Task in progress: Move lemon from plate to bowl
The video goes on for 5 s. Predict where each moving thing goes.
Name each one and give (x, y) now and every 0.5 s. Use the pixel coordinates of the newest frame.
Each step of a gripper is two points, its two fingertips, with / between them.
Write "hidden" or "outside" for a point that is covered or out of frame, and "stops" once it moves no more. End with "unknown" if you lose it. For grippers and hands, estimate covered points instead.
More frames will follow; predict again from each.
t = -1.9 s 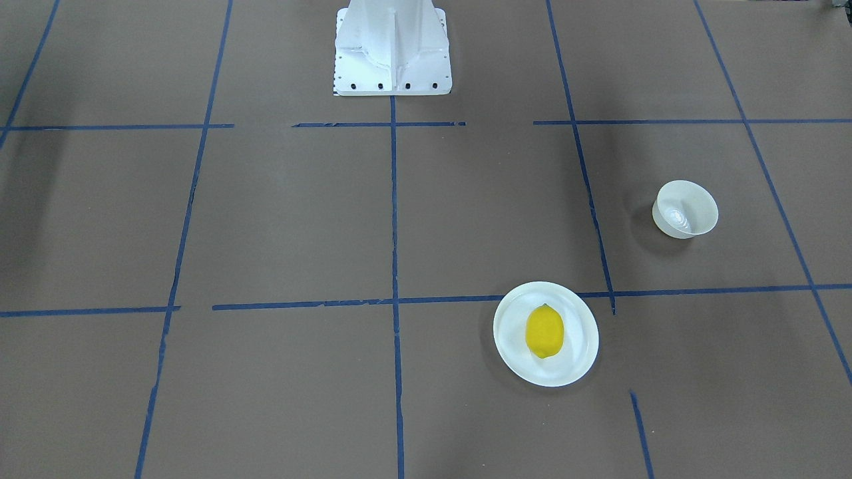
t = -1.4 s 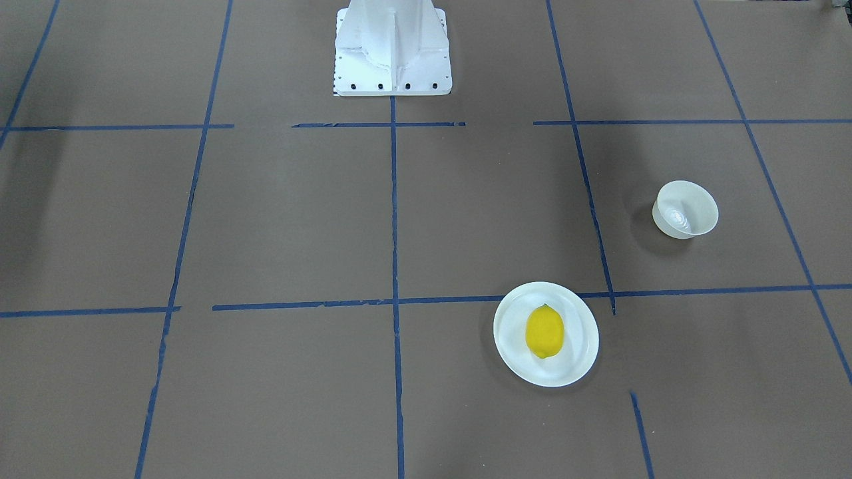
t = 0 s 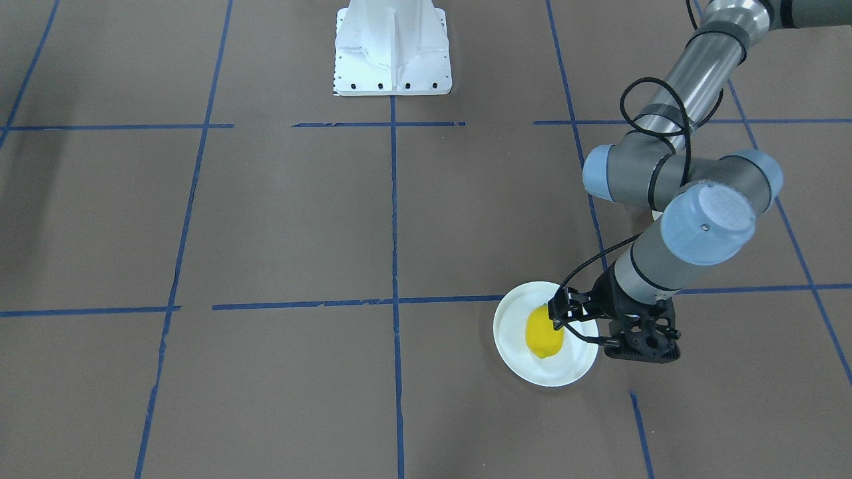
yellow lemon: (545, 331) (545, 331) (545, 331) (554, 324) (589, 296) (624, 269) (661, 234) (693, 191) (690, 196) (686, 201) (683, 203)
robot's left gripper: (609, 332)/(557, 326) (581, 331)/(531, 323) (574, 337)/(525, 329) (566, 337)/(520, 329) (556, 336)/(523, 331) (594, 318)/(560, 314) (682, 218)/(651, 217) (690, 189)/(661, 192) (679, 201)/(651, 204) (685, 198)/(657, 202) (707, 196)/(667, 203)

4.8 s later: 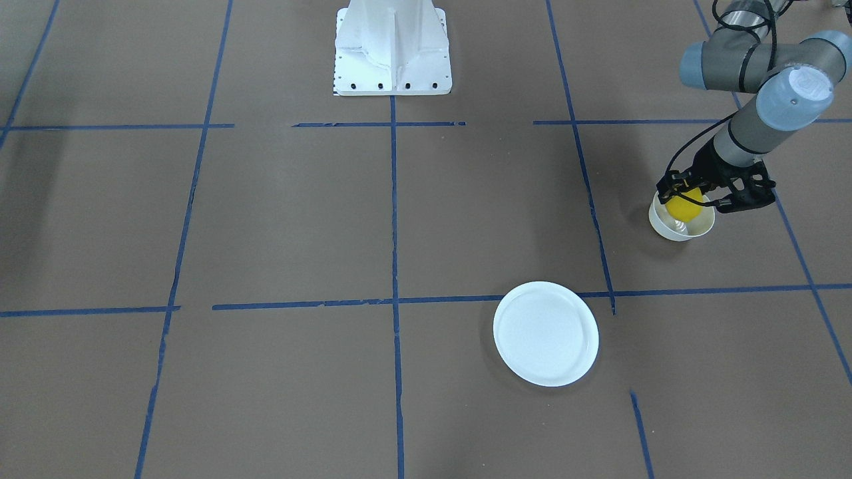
robot's left gripper: (692, 197)/(661, 201) (749, 201)/(705, 206) outside/(847, 178) outside outside outside stops

